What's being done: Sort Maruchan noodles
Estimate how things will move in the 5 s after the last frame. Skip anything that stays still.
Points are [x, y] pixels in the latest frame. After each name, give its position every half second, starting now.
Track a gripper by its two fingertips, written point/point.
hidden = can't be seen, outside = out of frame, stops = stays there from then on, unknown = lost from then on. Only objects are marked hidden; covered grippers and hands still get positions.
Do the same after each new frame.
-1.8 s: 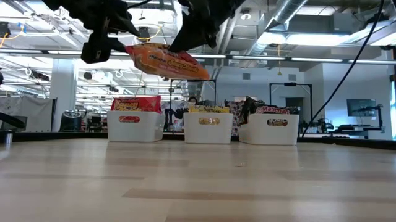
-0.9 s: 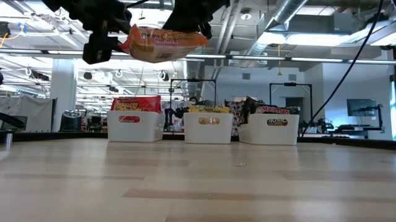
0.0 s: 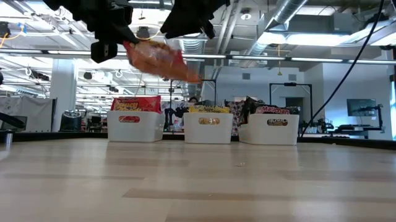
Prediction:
red ramen packet: [161, 61] [160, 70] [132, 83] [135, 94] [138, 103] [138, 102] [139, 102] [139, 102] [138, 105] [139, 109] [140, 109]
robot's left gripper: [138, 42]/[138, 42] [140, 52]/[140, 52] [123, 62]/[123, 62] [127, 78]/[127, 78] [128, 93]/[128, 93] [123, 97]/[126, 97] [125, 83]/[130, 82] [136, 81]/[139, 76] [132, 105]/[137, 103] [133, 107]/[136, 106] [138, 109]/[142, 107]
robot's right gripper: [162, 32]/[167, 37] [181, 23]/[188, 31] [197, 43]/[203, 48] [204, 51]/[209, 54] [204, 52]/[210, 54] [204, 52]/[210, 54] [202, 50]/[208, 53] stops

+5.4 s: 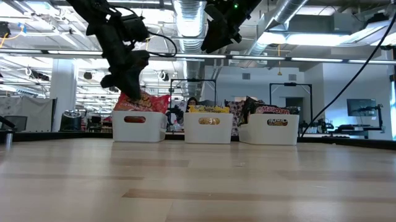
robot's left gripper: [136, 99]/[140, 97] [129, 108]/[132, 107] [132, 102]/[135, 100] [134, 76]/[137, 72] [134, 57]/[136, 53] [132, 48]/[134, 43] [131, 45]/[132, 39] [129, 42]/[130, 37] stops
robot's right gripper: [201, 49]/[207, 52] [200, 47]/[206, 51] [200, 47]/[206, 51] [202, 48]/[207, 52] [241, 63]/[246, 68] [305, 50]/[313, 56] outside outside outside outside outside

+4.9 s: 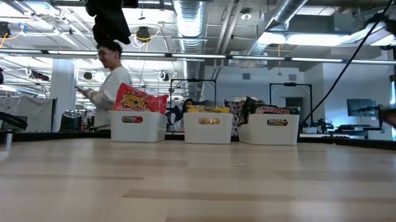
black ramen packet: [391, 117] [320, 75] [280, 78] [273, 82] [269, 97] [268, 104] [269, 106] [270, 107] [270, 107] [268, 111] [268, 111]
robot's left gripper: [130, 41]/[130, 36] [130, 42]/[130, 36] [131, 45]/[132, 40] [133, 48]/[134, 44] [134, 50]/[135, 47] [134, 54]/[136, 51] stops
robot's right gripper: outside [337, 70]/[337, 70] [290, 73]/[290, 72] [277, 75]/[277, 75] [276, 87]/[276, 86] [274, 98]/[274, 97] [274, 104]/[274, 101] [266, 92]/[268, 89] [266, 97]/[268, 96] [261, 106]/[263, 104] [261, 93]/[264, 92]

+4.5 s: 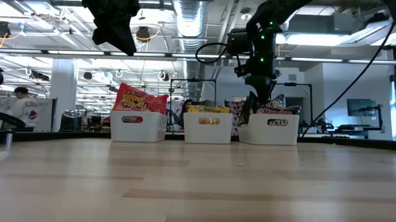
robot's left gripper: [133, 54]/[136, 52] [133, 55]/[135, 52] [119, 61]/[122, 57] [82, 53]/[86, 43] [5, 28]/outside outside outside outside outside [8, 110]/[21, 94] outside
robot's right gripper: [261, 106]/[263, 104] [261, 93]/[264, 92] [261, 77]/[264, 76] [266, 77]/[268, 76] [274, 72]/[276, 71] [271, 63]/[274, 63] [275, 56]/[277, 56] [276, 53]/[279, 54] [275, 53]/[277, 54] [274, 53]/[277, 54] [269, 52]/[272, 54]

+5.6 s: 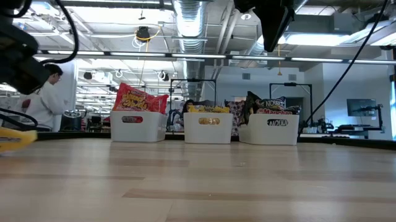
yellow ramen packet: [11, 139] [19, 141] [26, 142] [26, 142] [26, 142] [26, 142] [26, 142] [26, 142] [26, 142] [27, 142] [30, 142]
robot's left gripper: outside [8, 125]/[17, 117] [49, 119]/[54, 108] [74, 84]/[75, 71] [78, 37]/[80, 26] [79, 1]/outside outside outside [39, 27]/[42, 16] outside outside
robot's right gripper: [269, 52]/[272, 54] [268, 52]/[271, 54] [263, 52]/[266, 54] [262, 52]/[265, 54] [251, 36]/[254, 42] [215, 10]/[217, 20] outside/[169, 13] [118, 26]/[131, 56] [100, 33]/[117, 67] [96, 43]/[117, 76] [85, 78]/[110, 107]

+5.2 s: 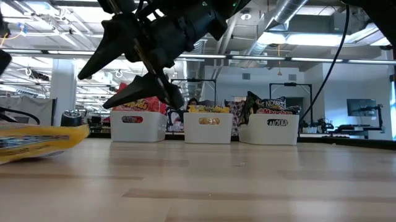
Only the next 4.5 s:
yellow ramen packet: [31, 142] [47, 142] [71, 143] [84, 144] [85, 144] [95, 136] [148, 116] [197, 85] [203, 83] [206, 89]
robot's left gripper: outside outside outside [25, 159]/[30, 155] [32, 161]/[37, 157] [48, 142]/[50, 136] [60, 114]/[61, 110] [113, 78]/[117, 73] [128, 65]/[132, 61] [129, 69]/[134, 66]
robot's right gripper: [84, 76]/[109, 106] [91, 85]/[113, 109] [109, 105]/[134, 126] [116, 135]/[144, 154] [116, 135]/[135, 148] [128, 138]/[129, 139] [170, 106]/[171, 106] [199, 62]/[199, 62] [215, 61]/[215, 61] [212, 71]/[212, 71]

